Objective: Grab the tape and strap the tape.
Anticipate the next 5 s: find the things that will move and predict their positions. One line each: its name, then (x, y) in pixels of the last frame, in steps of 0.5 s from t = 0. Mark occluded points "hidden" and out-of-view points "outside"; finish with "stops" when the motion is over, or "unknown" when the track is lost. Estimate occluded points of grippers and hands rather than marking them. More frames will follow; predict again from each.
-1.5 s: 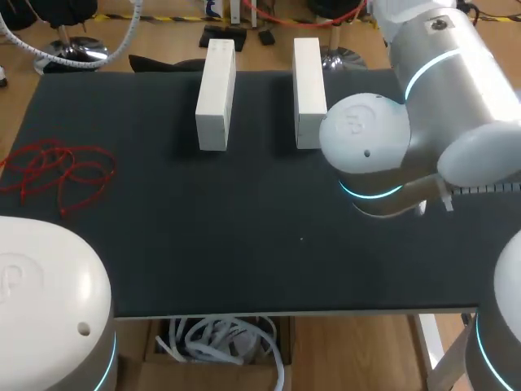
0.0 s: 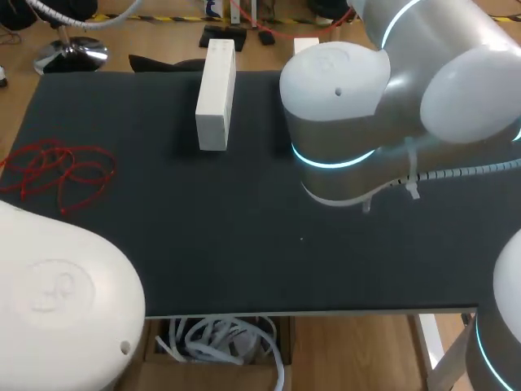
red cord: (295, 24) (294, 24) (293, 24) (293, 25) (283, 31) (275, 33) (275, 34) (268, 30) (262, 26) (256, 23) hidden

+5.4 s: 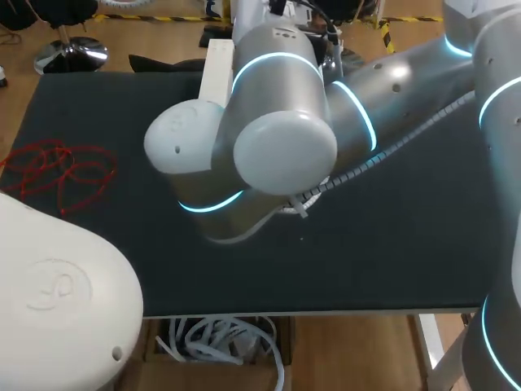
red cord: hidden hidden hidden hidden hidden (305, 10) (302, 11) (300, 12) (295, 13) (290, 14) (290, 14)

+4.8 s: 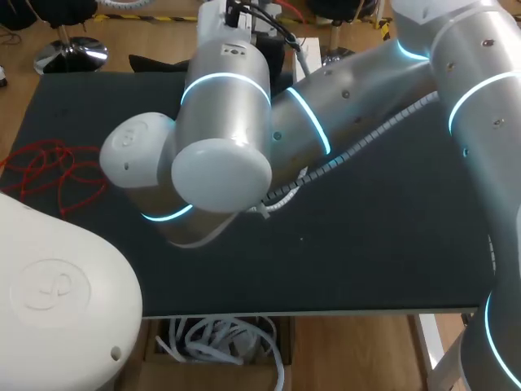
red cord: (289, 15) (291, 12) (294, 12) (289, 18) (277, 25) (265, 33) (275, 23) (286, 13) (284, 14) (230, 58) (177, 102)
robot's left gripper: outside outside outside outside outside outside outside outside outside (184, 40) (136, 75)

